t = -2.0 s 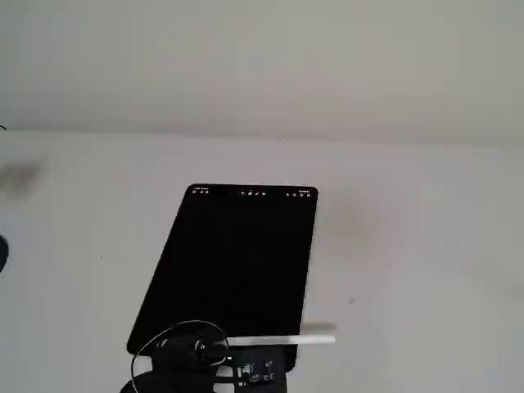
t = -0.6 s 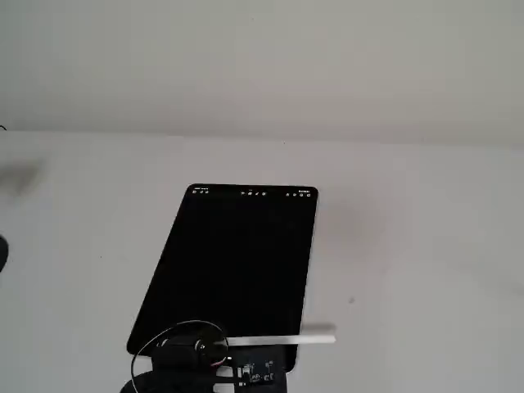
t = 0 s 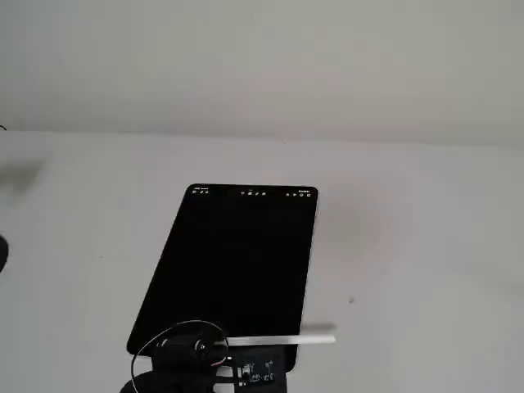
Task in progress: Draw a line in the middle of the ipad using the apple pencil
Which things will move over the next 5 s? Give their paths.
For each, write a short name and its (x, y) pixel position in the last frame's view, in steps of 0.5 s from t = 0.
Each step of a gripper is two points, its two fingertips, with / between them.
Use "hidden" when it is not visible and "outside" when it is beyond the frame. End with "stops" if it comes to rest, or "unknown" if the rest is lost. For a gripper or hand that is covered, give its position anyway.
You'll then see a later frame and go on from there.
white Apple Pencil: (255, 341) (247, 321) (210, 246) (213, 209) (217, 179) (224, 178) (232, 176) (237, 176) (235, 180) (230, 198) (226, 216)
black robot gripper: (218, 346)/(218, 336) (219, 341)/(215, 331) (205, 274)/(195, 270) (215, 238)/(204, 237) (225, 209)/(214, 209) (233, 209)/(222, 209) (241, 208)/(230, 208) (247, 207)/(236, 208) (246, 212)/(235, 213) (242, 228)/(230, 230) (238, 245)/(226, 246)

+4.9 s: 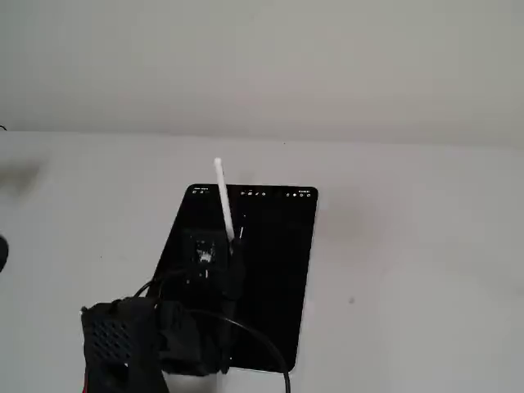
white Apple Pencil: (227, 213) (224, 230) (219, 241) (220, 243) (220, 243) (220, 235) (219, 227) (223, 212) (229, 217) (237, 270) (252, 321)
black robot gripper: (238, 242)/(227, 243) (236, 258)/(224, 260) (232, 265)/(219, 268) (231, 267)/(219, 270) (231, 268)/(219, 270) (228, 264)/(216, 265) (225, 261)/(213, 261) (221, 248)/(209, 245) (211, 249)/(201, 239) (206, 293)/(198, 278) (220, 329)/(217, 314)

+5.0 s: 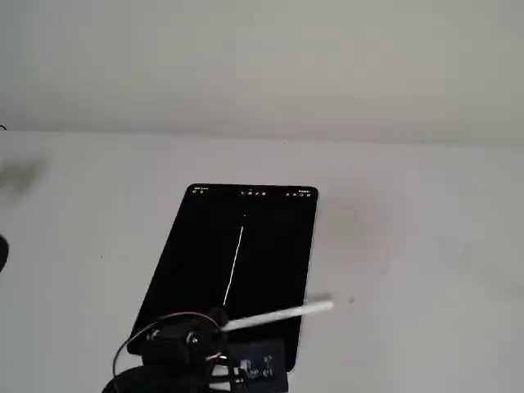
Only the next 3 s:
white Apple Pencil: (252, 321) (252, 343) (252, 349) (252, 352) stops
black robot gripper: (220, 329)/(217, 314) (220, 352)/(218, 340) (219, 358)/(218, 346) (219, 360)/(218, 348) stops

